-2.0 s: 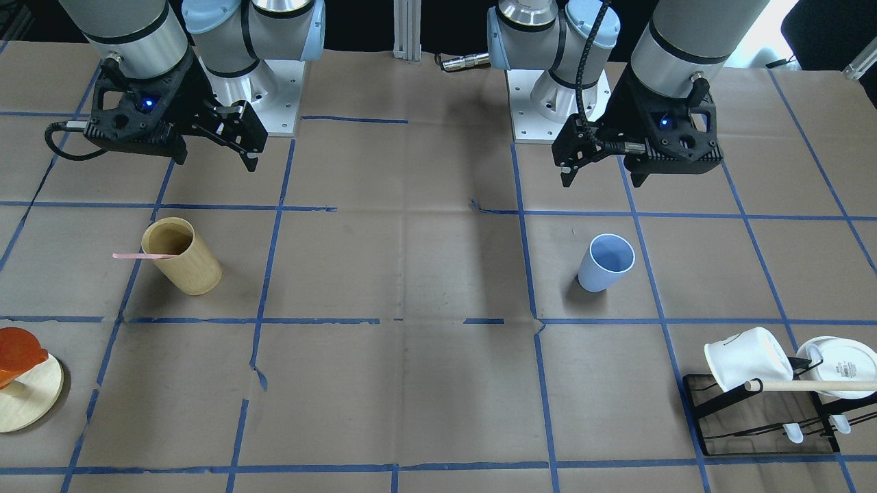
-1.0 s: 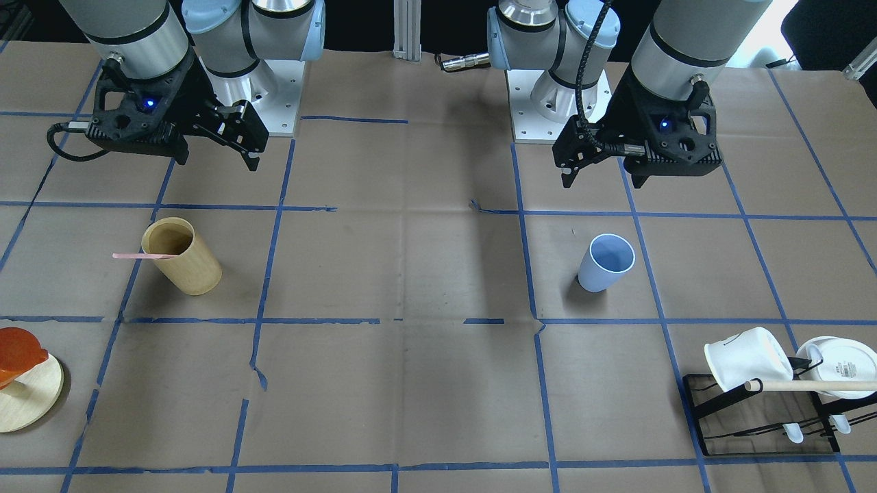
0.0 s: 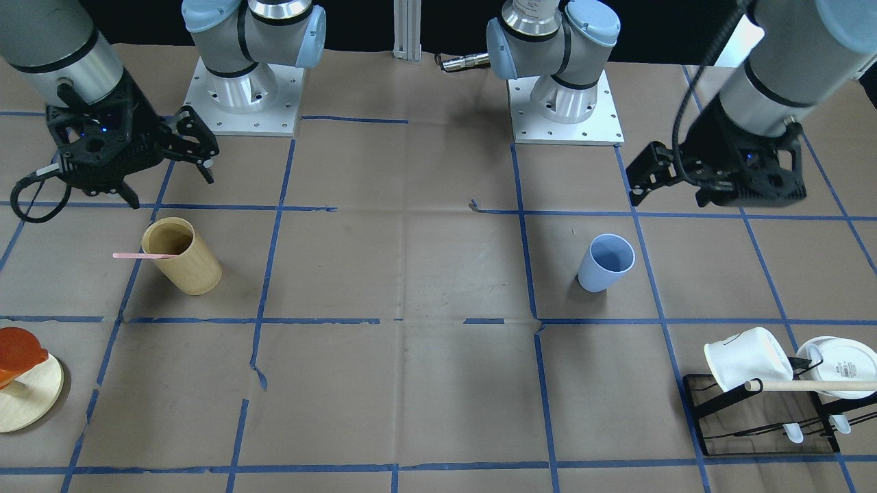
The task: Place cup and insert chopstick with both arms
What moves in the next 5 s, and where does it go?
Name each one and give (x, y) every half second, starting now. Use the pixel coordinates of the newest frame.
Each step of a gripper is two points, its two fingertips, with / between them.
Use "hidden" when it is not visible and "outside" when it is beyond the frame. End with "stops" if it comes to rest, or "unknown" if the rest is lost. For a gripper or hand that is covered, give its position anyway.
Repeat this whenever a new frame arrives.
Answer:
light blue cup: (606, 262) (606, 262) (606, 262) (603, 258) (602, 256) (602, 256) (602, 256) (591, 261) (571, 271) (540, 281) (474, 296)
robot's left gripper: (693, 201)/(632, 200) (705, 250)/(652, 251) (666, 267)/(621, 268) (658, 261)/(613, 262) (662, 257)/(616, 258) (654, 248)/(609, 249) (638, 251)/(612, 251) (629, 253)/(626, 253) (614, 255)/(612, 255) (534, 283)/(532, 283) (452, 291)/(450, 291)
robot's right gripper: (209, 180)/(141, 202) (146, 187)/(89, 232) (129, 222)/(101, 276) (115, 226)/(112, 278) (104, 219)/(119, 268) (100, 261)/(129, 299) (120, 251)/(150, 286) (128, 245)/(157, 277) (125, 248)/(151, 272) (127, 248)/(145, 265) (134, 254)/(137, 258)

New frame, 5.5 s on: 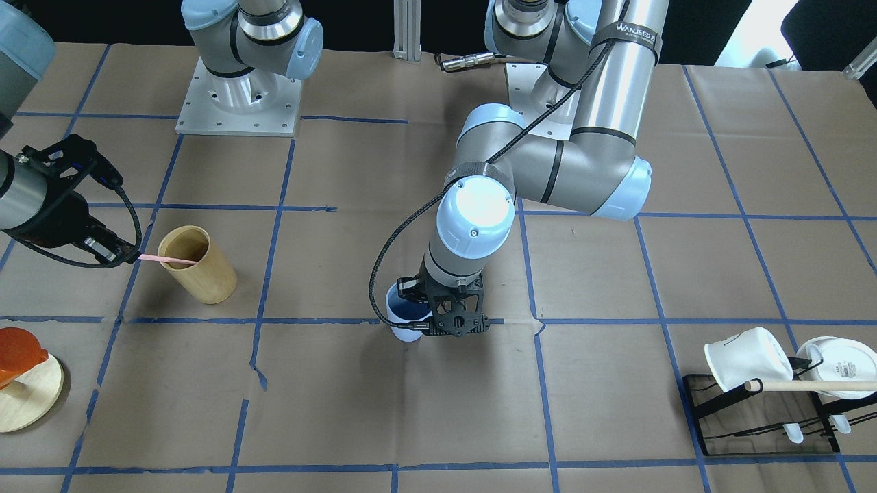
pink chopstick: (174, 260) (170, 250) (171, 241) (182, 230) (197, 221) (302, 234) (372, 249) (377, 268) (384, 274) (388, 281) (380, 294)
robot's left gripper: (434, 303)/(431, 304) (437, 302)/(419, 303) (465, 272)/(411, 276) (542, 221)/(482, 227) (618, 197)/(557, 205) (628, 197)/(564, 201) (625, 193)/(561, 194) stops
robot's right gripper: (132, 253)/(136, 257) (120, 239)/(124, 242) (107, 225)/(111, 229) (62, 207)/(65, 212) (137, 184)/(138, 190) (270, 191)/(269, 197) (347, 210)/(345, 216) (345, 231)/(343, 237) (353, 238)/(350, 244) (363, 239)/(361, 246) (372, 222)/(355, 262)

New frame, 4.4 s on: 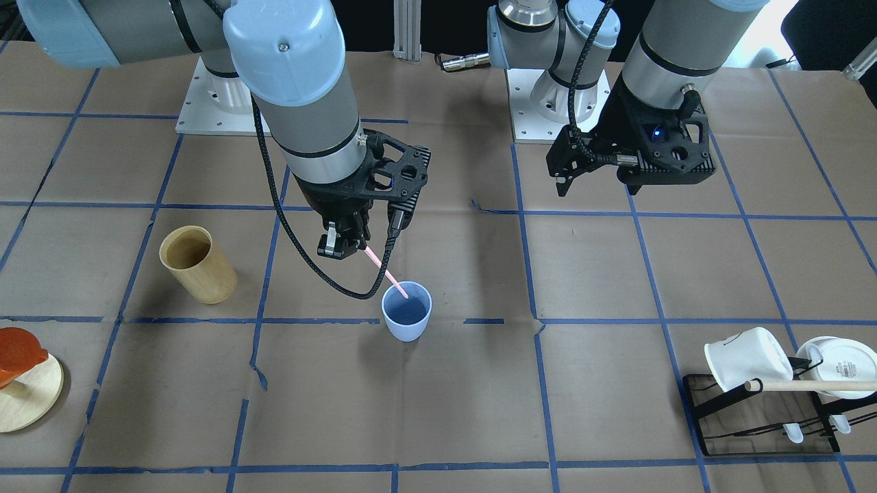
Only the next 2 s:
pink chopstick: (391, 277) (380, 294) stops
robot's right gripper: (362, 238)/(360, 245) (371, 226)/(357, 259) (370, 210)/(345, 268) (269, 200)/(218, 256) (224, 187)/(147, 213)

